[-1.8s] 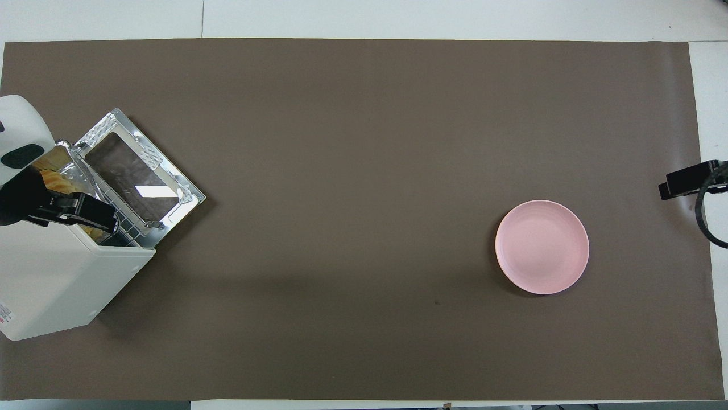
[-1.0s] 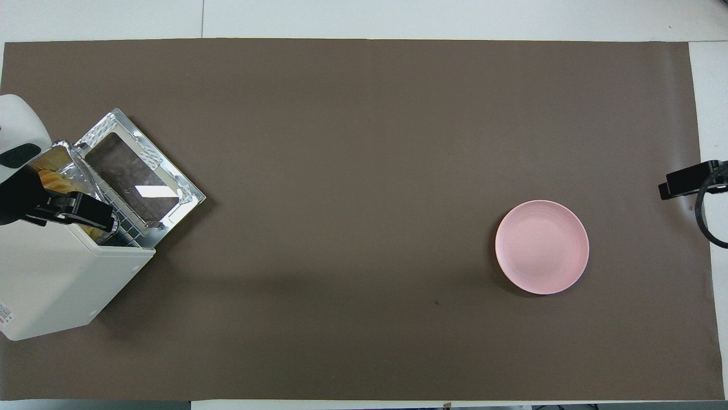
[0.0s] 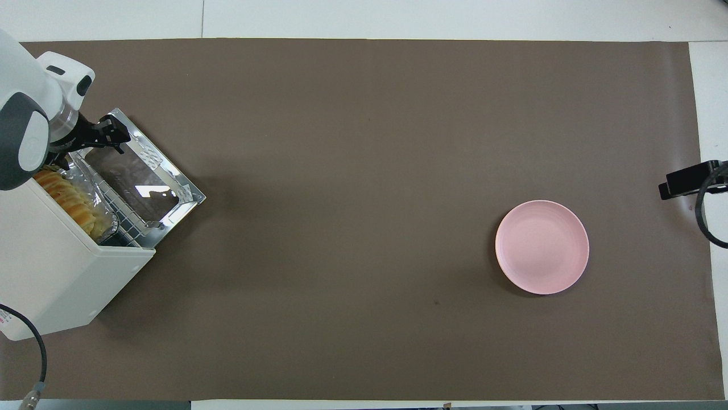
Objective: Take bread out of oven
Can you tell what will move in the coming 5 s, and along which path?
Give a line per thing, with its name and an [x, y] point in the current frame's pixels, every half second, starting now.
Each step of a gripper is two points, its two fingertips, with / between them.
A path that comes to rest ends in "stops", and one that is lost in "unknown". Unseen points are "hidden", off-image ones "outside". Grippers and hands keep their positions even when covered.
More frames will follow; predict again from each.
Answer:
aluminium foil tray: [71, 194] [71, 194] [77, 191] [122, 175] [216, 170] [307, 176] [318, 182] stops
golden ridged bread roll: [67, 199] [67, 199] [73, 195] [121, 170] hidden hidden hidden [316, 180] stops
robot's left gripper: [117, 145]/[66, 161] [128, 164]/[81, 178] [126, 174]/[101, 181] [138, 158]/[137, 158] [256, 137]/[255, 138] [340, 166]/[339, 166] [349, 175]/[346, 175] [353, 162]/[319, 163] [226, 137]/[172, 147] [107, 188]/[38, 196] [93, 204]/[25, 212]
robot's right gripper: outside/[670, 191] outside/[670, 191] outside/[670, 191] outside/[670, 191] outside/[670, 191] outside/[670, 191] outside/[670, 191] outside/[670, 191] [724, 204]/[662, 210] [591, 196]/[531, 200] [450, 192]/[402, 192]

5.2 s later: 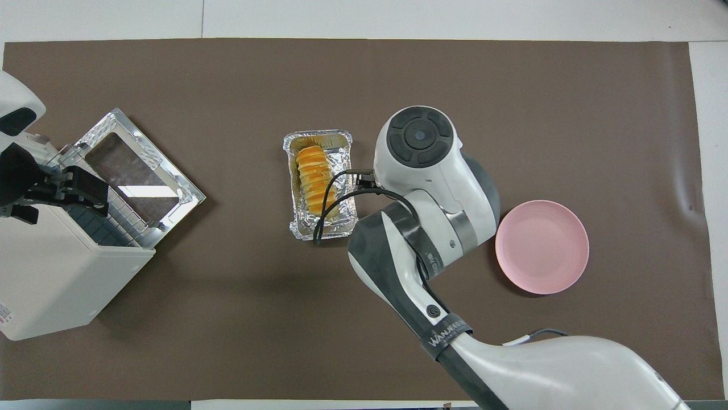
aluminium foil tray: [321, 184] [321, 184] [328, 184] [340, 182] [356, 168] [432, 120] [497, 112] [507, 111] stops
golden ridged bread roll: [316, 180] [316, 180] [323, 180] [333, 179] [349, 166] [426, 120] [487, 112] [494, 111] stops
robot's right gripper: [429, 190]/[383, 188] [393, 178]/[352, 173] [384, 180]/[358, 179] [371, 179]/[370, 179] [412, 140]/[411, 140] [509, 103]/[508, 103] [529, 102]/[529, 102] [537, 100]/[536, 101] [557, 92]/[531, 95] [551, 90]/[510, 99] [530, 98]/[491, 108]

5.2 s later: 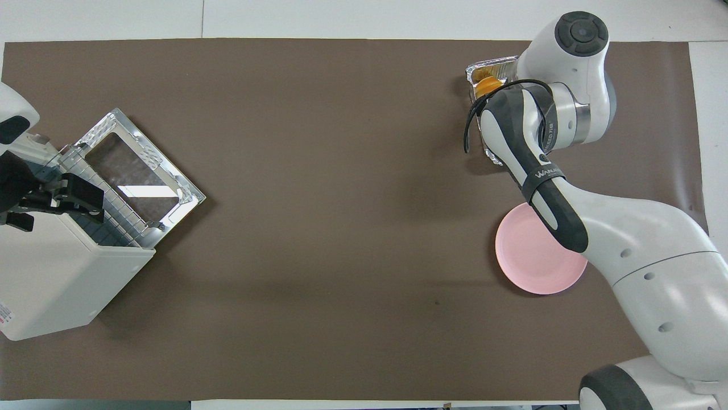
golden ridged bread roll: [496, 110] [499, 110] [512, 106] [531, 129] [550, 174] [540, 223] [531, 234] stops
robot's right gripper: [527, 102]/[488, 113] [515, 108]/[498, 112] [517, 109]/[513, 110] [533, 109]/[528, 110] [560, 173]/[555, 174] [543, 230]/[539, 231] [537, 235]/[529, 237] [571, 221]/[530, 228] [626, 184]/[573, 192] [701, 180]/[639, 195] [706, 175]/[645, 190]

